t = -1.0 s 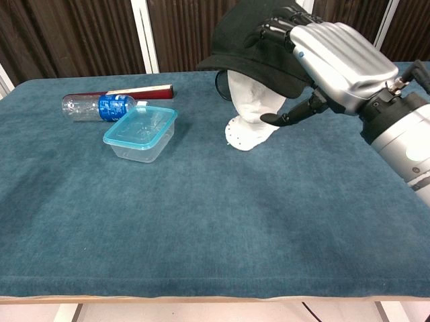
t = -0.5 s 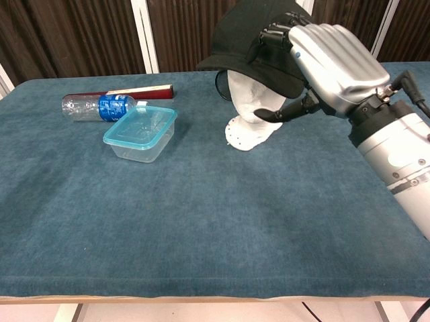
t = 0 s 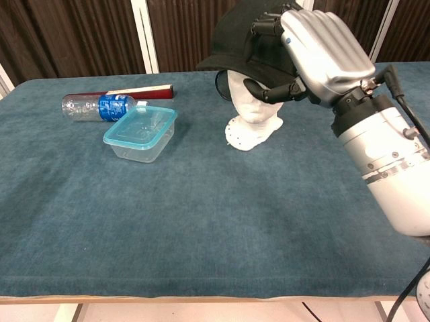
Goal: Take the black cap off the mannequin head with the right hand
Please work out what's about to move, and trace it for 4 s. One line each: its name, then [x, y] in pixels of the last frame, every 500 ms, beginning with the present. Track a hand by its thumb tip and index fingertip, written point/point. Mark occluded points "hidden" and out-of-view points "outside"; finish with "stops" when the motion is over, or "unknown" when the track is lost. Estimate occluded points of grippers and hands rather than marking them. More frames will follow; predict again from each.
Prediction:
black cap: [261, 44] [262, 36] [265, 24] [277, 16] [310, 5] [382, 3] [392, 91] [397, 143] [400, 160]
right robot hand: [245, 81]/[246, 60] [248, 60]/[252, 49] [250, 35]/[254, 21] outside outside outside [380, 101]/[378, 87] [382, 177]/[356, 130] outside

